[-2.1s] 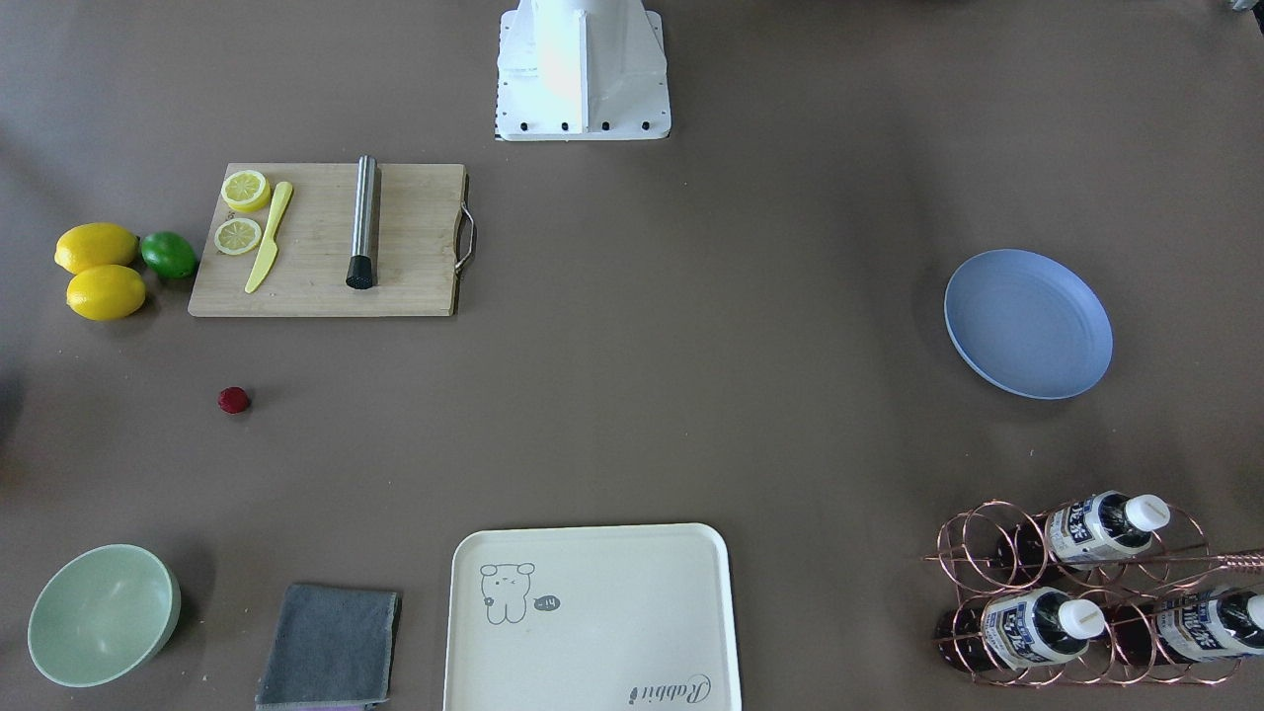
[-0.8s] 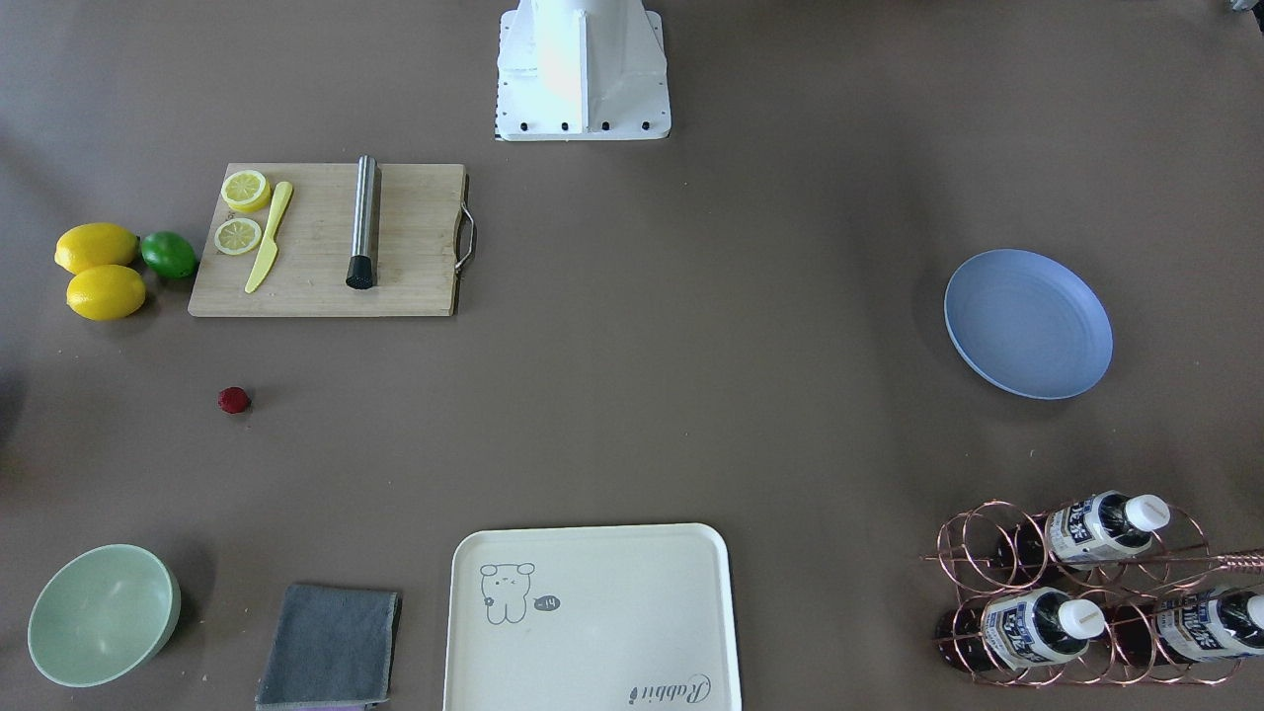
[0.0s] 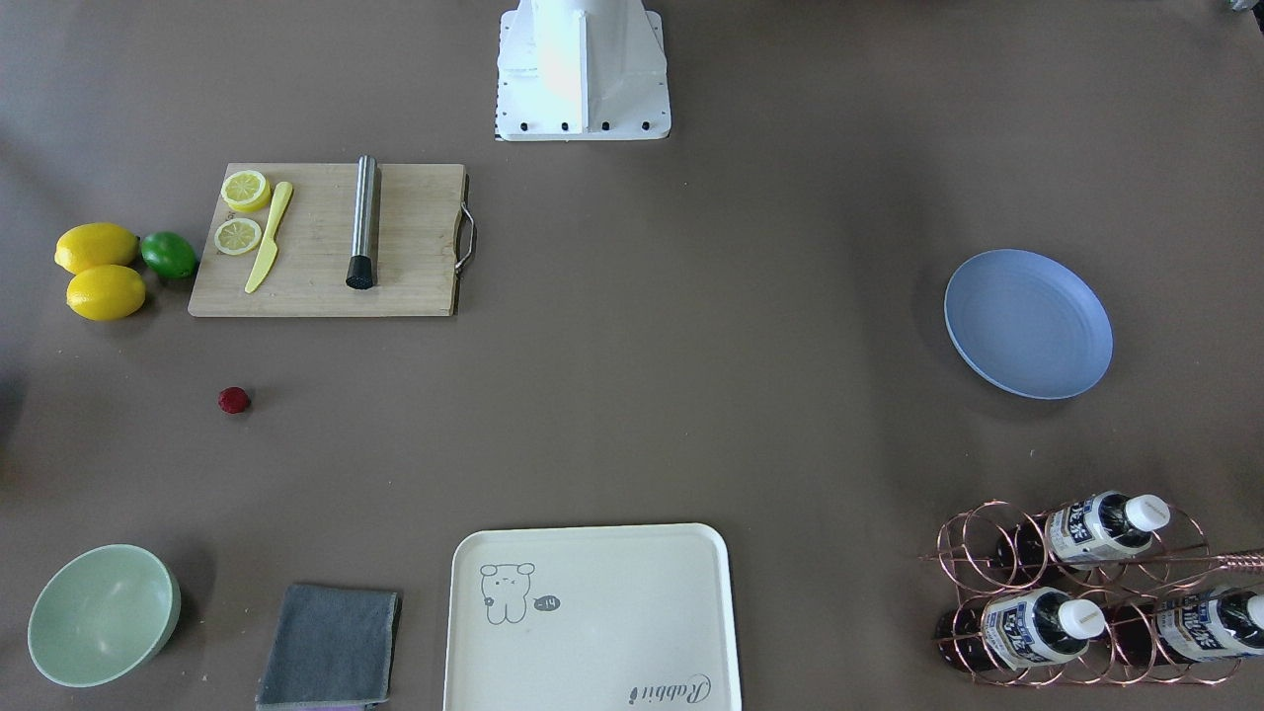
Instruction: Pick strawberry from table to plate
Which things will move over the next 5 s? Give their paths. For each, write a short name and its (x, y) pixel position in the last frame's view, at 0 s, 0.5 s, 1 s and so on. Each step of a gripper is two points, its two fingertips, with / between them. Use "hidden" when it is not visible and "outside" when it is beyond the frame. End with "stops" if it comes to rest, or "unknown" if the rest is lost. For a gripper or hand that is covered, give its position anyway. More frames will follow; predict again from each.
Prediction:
blue plate: (1027, 324) (1027, 324) (1027, 324) (1027, 324) (1027, 324) (1027, 324) (1027, 324) (989, 332) (943, 341) (873, 348) (754, 350)
robot's left gripper: outside outside outside outside/(1231, 340) (1209, 371)/(1143, 345) (1146, 353)/(1089, 326) (1118, 338)/(1068, 309) (1088, 336)/(1072, 327) (1059, 353)/(1056, 352) (937, 372)/(935, 371) (767, 376)/(764, 375)

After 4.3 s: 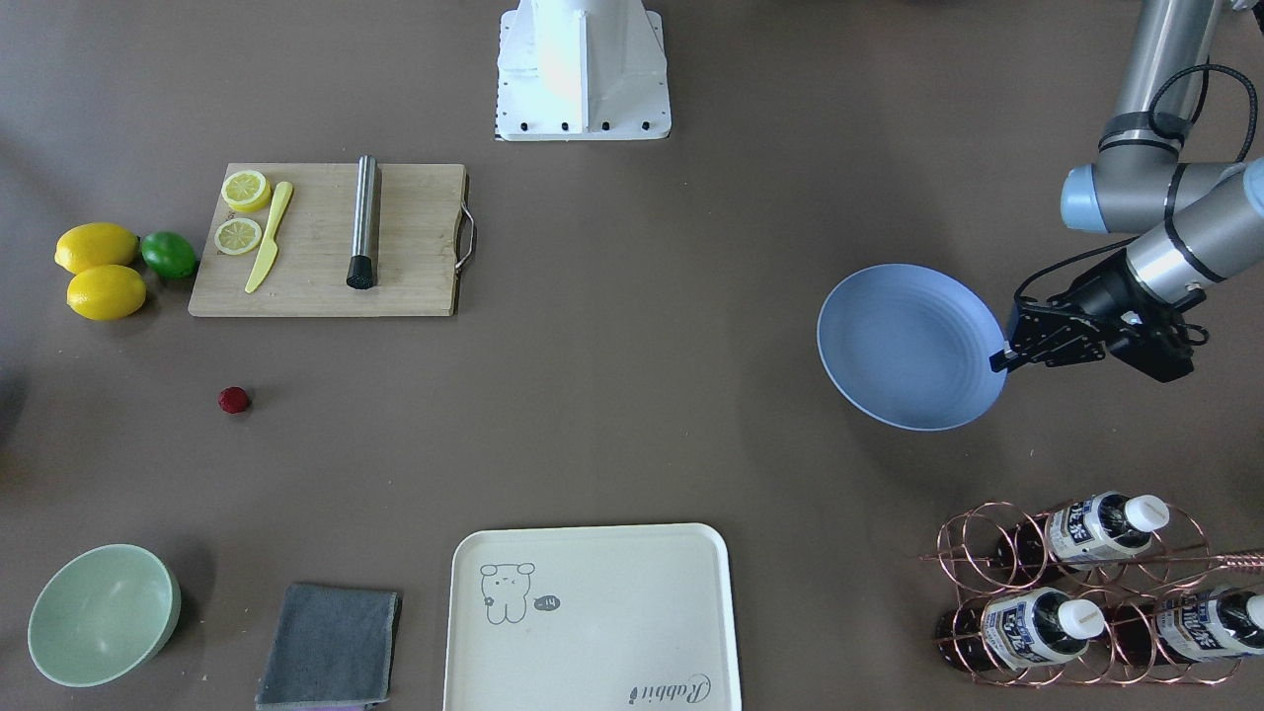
blue plate: (912, 348) (793, 349) (674, 351) (607, 352) stops
robot's left gripper: (991, 369)/(989, 368) (814, 374)/(811, 373) (707, 372)/(705, 371) (685, 367)/(682, 366) (704, 376)/(671, 365) (831, 402)/(766, 376) (1117, 398)/(1038, 366) outside outside outside outside
robot's right gripper: outside outside outside outside outside outside (37, 374)/outside (157, 395)/(72, 407) (242, 399)/(165, 403) (261, 405)/(189, 407) (264, 412)/(200, 412)

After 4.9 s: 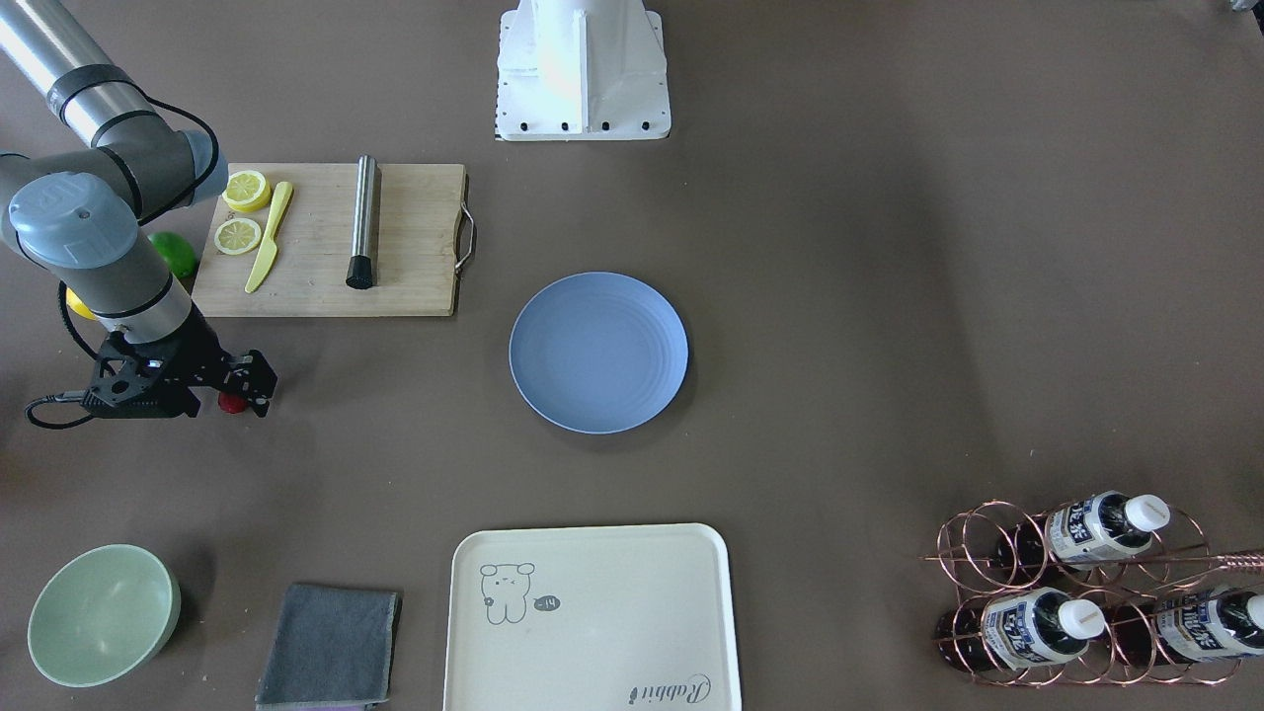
red strawberry: (233, 401) (250, 396) (266, 391) (283, 386) (400, 367) (497, 348) (578, 333) (585, 339) (593, 345) stops
robot's left gripper: outside outside/(1262, 268) outside outside/(1262, 270) outside outside outside outside outside outside outside
robot's right gripper: (263, 412)/(197, 413) (265, 408)/(210, 408) (252, 404)/(227, 404) (293, 391)/(268, 392) (415, 378)/(391, 375) (533, 337)/(509, 333) (591, 344)/(569, 338) (603, 354)/(581, 348) (608, 356)/(579, 349) (616, 363)/(550, 347) (497, 402)/(423, 382)

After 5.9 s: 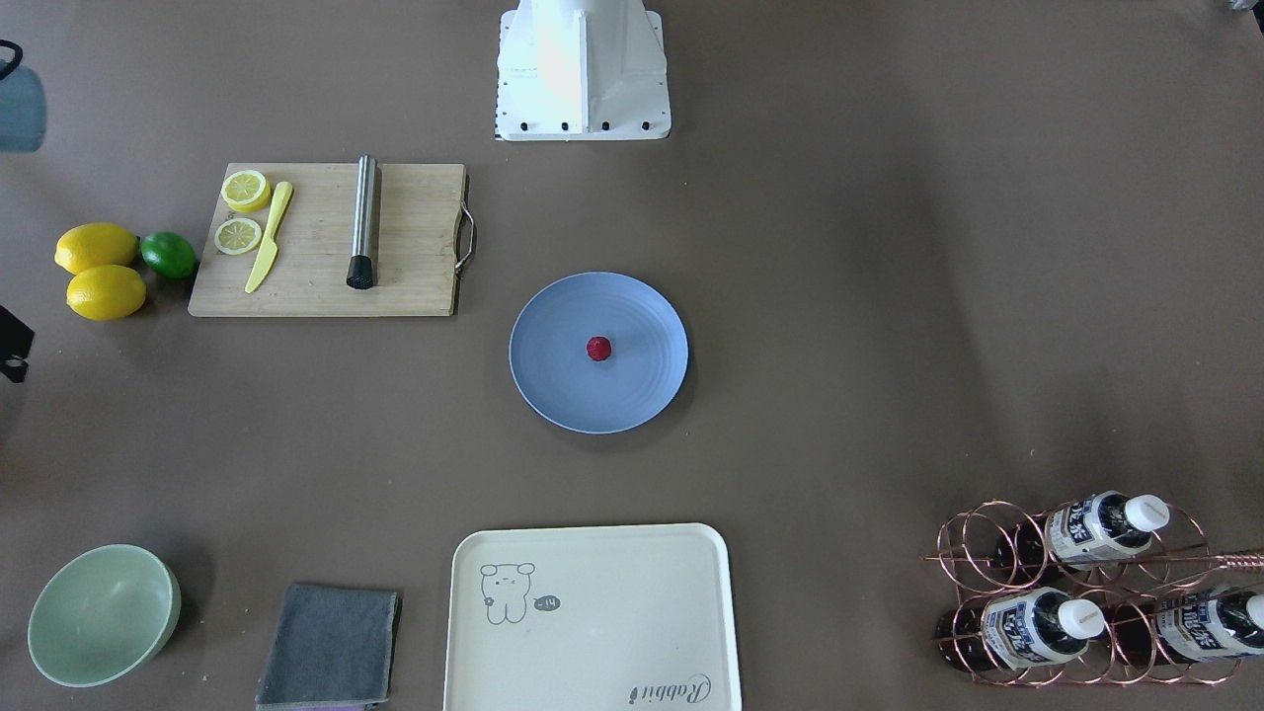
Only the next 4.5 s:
robot's right gripper: (22, 375)/outside outside outside outside stops

